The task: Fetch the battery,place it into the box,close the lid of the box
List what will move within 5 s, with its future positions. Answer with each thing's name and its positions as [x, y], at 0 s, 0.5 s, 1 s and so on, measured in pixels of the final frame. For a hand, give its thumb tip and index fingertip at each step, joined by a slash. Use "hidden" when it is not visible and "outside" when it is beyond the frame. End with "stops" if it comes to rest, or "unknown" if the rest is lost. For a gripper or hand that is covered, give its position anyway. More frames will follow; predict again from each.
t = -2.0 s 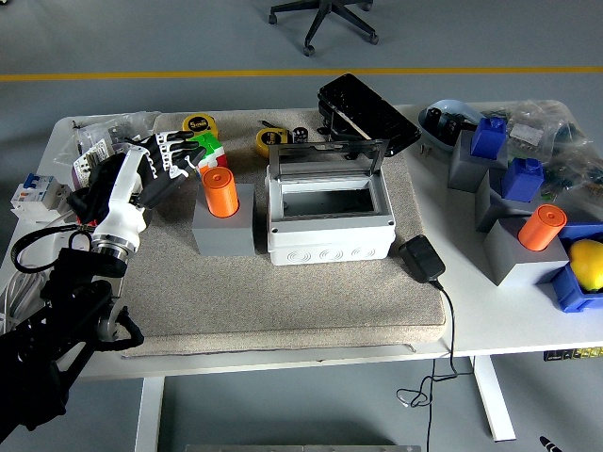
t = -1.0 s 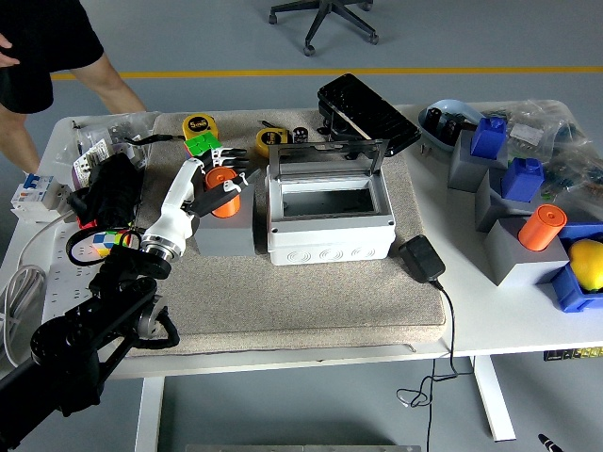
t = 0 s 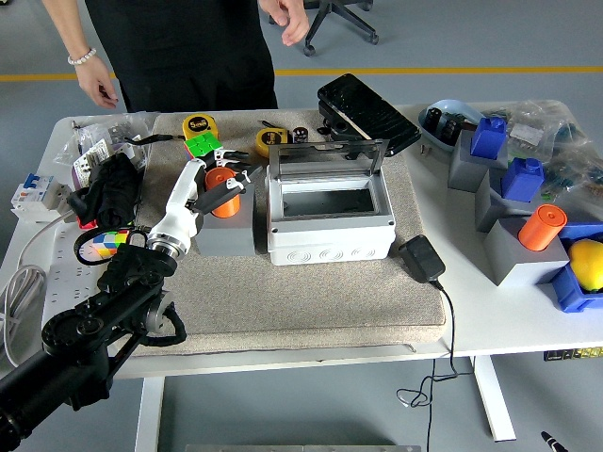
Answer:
orange cylindrical battery: [222, 192] [223, 192] [223, 192] [223, 192] [224, 194] [227, 192] [247, 182] [312, 186] [346, 199] [324, 188] [318, 195]
left robot hand: [261, 168]/[249, 154] [264, 168]/[250, 158] [266, 174]/[250, 159] [268, 186]/[250, 157] [266, 181]/[249, 158] [260, 170]/[251, 174] [283, 161]/[272, 161] [355, 185]/[344, 166] [389, 218]/[381, 184] [361, 208]/[360, 169] [365, 215]/[364, 168]
human hand on the left: [116, 100]/[113, 107] [144, 82]/[139, 89] [182, 72]/[178, 78] [175, 89]/[170, 96] [176, 93]/[171, 100] stops
human hand on the right: [283, 23]/[286, 42] [320, 99]/[330, 111] [344, 132]/[365, 143] [342, 136]/[363, 149] [342, 136]/[364, 149] [342, 136]/[363, 149] [321, 137]/[340, 153] [290, 139]/[304, 162] stops

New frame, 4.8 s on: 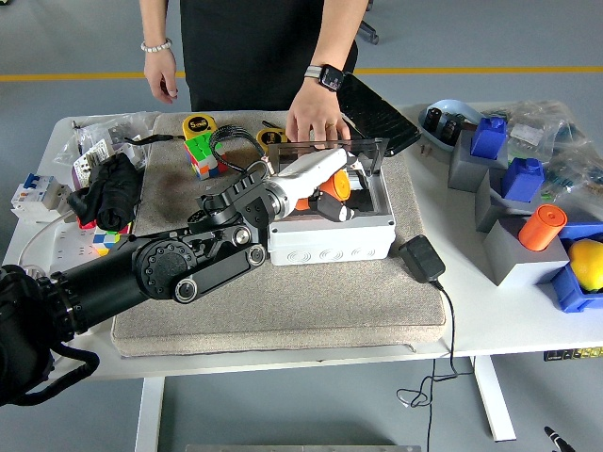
orange cylindrical battery: [322, 190] [311, 201] hidden hidden hidden hidden hidden hidden hidden hidden hidden
tinted transparent box lid: [327, 158] [327, 159] [327, 158] [327, 157] [327, 160] [328, 162] [328, 161] [330, 174] [332, 191] [332, 197] [332, 197]
left robot hand: [358, 213]/[361, 167] [375, 218]/[369, 171] [416, 192]/[401, 153] [418, 169]/[399, 136] [410, 165]/[390, 132] [414, 159]/[394, 124] [407, 155]/[387, 122] [410, 186]/[390, 156] [417, 208]/[396, 183] [398, 176]/[382, 158] [302, 103]/[295, 98]
human hand on the left: [174, 96]/[171, 104] [175, 96]/[171, 104] [176, 97]/[172, 104] [176, 98]/[172, 105] [176, 99]/[172, 105] [176, 100]/[173, 106] [178, 100]/[174, 107] [178, 102]/[174, 108] [178, 103]/[174, 109] [181, 96]/[177, 102] [167, 63]/[163, 68]
human hand on the right: [290, 139]/[303, 164] [290, 140]/[303, 165] [290, 140]/[303, 164] [289, 139]/[303, 164] [290, 140]/[303, 165] [291, 141]/[303, 166] [291, 141]/[303, 166] [294, 144]/[306, 166] [297, 147]/[309, 167] [296, 146]/[307, 169] [285, 132]/[299, 150]

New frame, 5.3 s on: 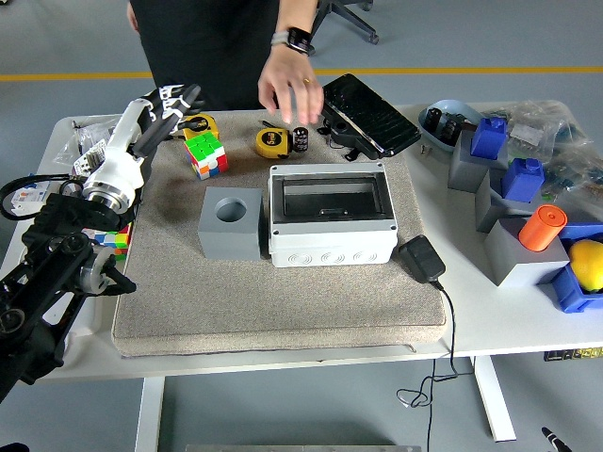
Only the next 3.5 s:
left robot hand: [198, 89]/[189, 89] [134, 94]/[128, 92] [122, 100]/[113, 98] [112, 91]/[104, 90] [108, 88]/[98, 86] [106, 89]/[95, 88] [102, 90]/[91, 89] [98, 88]/[88, 86]

